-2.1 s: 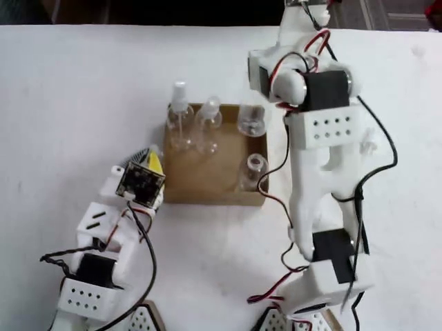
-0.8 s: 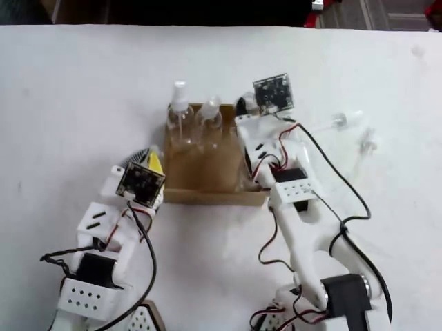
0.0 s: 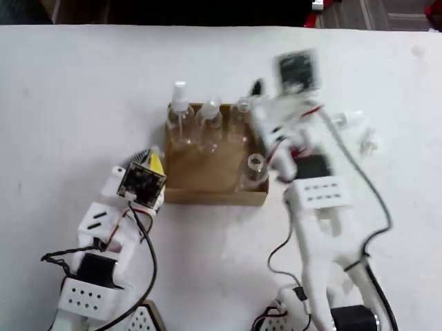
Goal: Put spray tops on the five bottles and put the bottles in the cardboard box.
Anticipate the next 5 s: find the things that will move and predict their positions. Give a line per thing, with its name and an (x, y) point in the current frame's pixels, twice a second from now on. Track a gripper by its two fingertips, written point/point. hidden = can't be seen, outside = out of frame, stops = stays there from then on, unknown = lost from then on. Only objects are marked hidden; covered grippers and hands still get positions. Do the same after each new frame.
clear plastic bottle: hidden (298, 160) (298, 159) (298, 158) (300, 154) (315, 138) (313, 130) (258, 138) (203, 147) (201, 163) (200, 169)
left gripper: (149, 149)/(155, 149) (149, 149)/(155, 149) (149, 149)/(155, 149) (149, 149)/(155, 149) (149, 149)/(155, 149) (148, 152)/(167, 155) (150, 159)/(188, 169) (128, 165)/(174, 172) (89, 168)/(140, 166) (94, 169)/(145, 174) (97, 170)/(150, 176)
right gripper: (258, 79)/(280, 78) (292, 103)/(313, 102) (298, 116)/(318, 116) (289, 123)/(307, 123) (288, 122)/(304, 122) (308, 102)/(325, 103) (307, 89)/(325, 89) (248, 98)/(266, 94) (189, 116)/(206, 110) (187, 145)/(202, 138) (183, 152)/(197, 143)

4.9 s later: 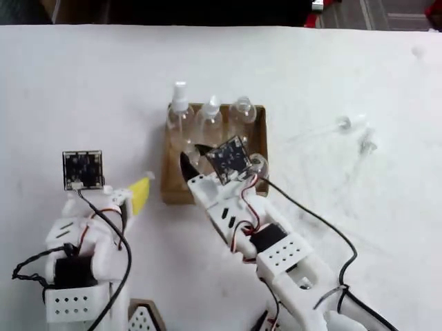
white spray top: (347, 123) (347, 123) (347, 123) hidden hidden hidden (347, 123) (347, 123) (348, 123) (336, 96) (308, 55)
left gripper: (97, 170)/(150, 176) (98, 170)/(151, 178) (98, 170)/(151, 178) (98, 170)/(151, 178) (105, 171)/(157, 181) (110, 172)/(160, 183) (115, 172)/(163, 185) (117, 172)/(164, 185) (117, 172)/(164, 185) (107, 174)/(145, 180) (88, 176)/(113, 171)
right gripper: (182, 152)/(195, 144) (184, 152)/(203, 141) (184, 146)/(204, 133) (316, 69)/(345, 74) (345, 97)/(363, 107) (349, 104)/(363, 115) (353, 111)/(363, 124) (354, 115)/(363, 126) (354, 116)/(362, 126) (339, 85)/(349, 91) (306, 37)/(320, 38)

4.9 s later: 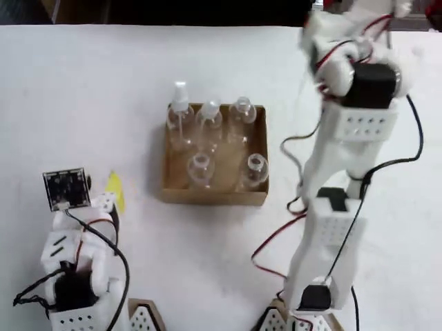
white spray top: (312, 55) (294, 55) (275, 41) (258, 22) (237, 31) (233, 45) (243, 41) (253, 36) (262, 33) (261, 49) (259, 63)
right gripper: (310, 38)/(325, 38) (287, 35)/(304, 37) (267, 20)/(285, 22) (248, 2)/(267, 1) (223, 15)/(243, 9) (221, 28)/(238, 23) (234, 24)/(251, 21) (248, 19)/(264, 18) (258, 16)/(274, 17) (258, 31)/(272, 32) (257, 47)/(270, 47)

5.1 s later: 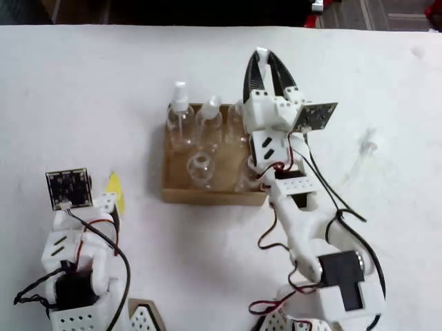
white spray top: (259, 66) (254, 73) (249, 81) (244, 89) (247, 103) (247, 102) (245, 106) stops
right gripper: (256, 50)/(269, 50) (251, 58)/(264, 58) (245, 66)/(258, 65) (238, 72)/(252, 71) (238, 75)/(257, 73) (254, 75)/(272, 74) (329, 77)/(347, 84) (335, 122)/(358, 123) (303, 214)/(307, 197) (303, 223)/(308, 205) (304, 226)/(309, 210)

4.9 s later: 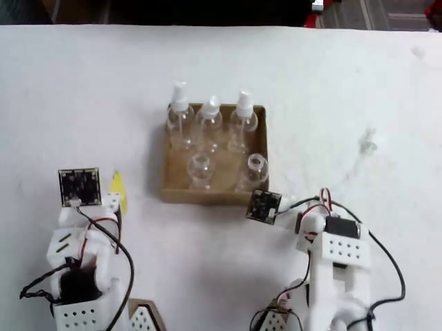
white spray top: hidden hidden hidden (236, 85) (203, 78) (192, 83) (190, 93) (190, 109) (195, 129) (201, 142) (203, 147)
right gripper: (304, 226)/(309, 209) (307, 224)/(311, 212) (304, 198)/(311, 185) (238, 100)/(257, 91) (186, 68)/(208, 62) (176, 74)/(197, 67) (175, 85)/(195, 77) (177, 102)/(195, 95) (183, 122)/(199, 115) (189, 133)/(205, 126) (190, 137)/(207, 130)

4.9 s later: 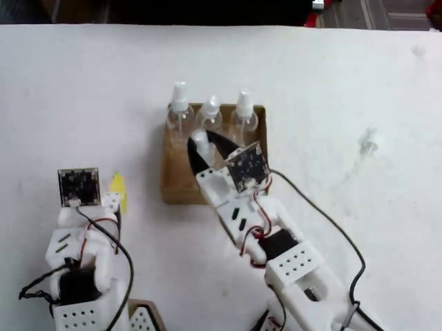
white spray top: (367, 147) (367, 147) (367, 147) (367, 147) (367, 147) hidden hidden hidden hidden hidden (409, 38)
right gripper: (190, 137)/(207, 130) (190, 138)/(207, 131) (194, 141)/(214, 131) (193, 146)/(216, 132) (214, 126)/(242, 113) (332, 93)/(363, 99) (366, 103)/(392, 114) (371, 124)/(390, 134) (366, 137)/(380, 146) (387, 108)/(400, 115) (403, 27)/(426, 28)

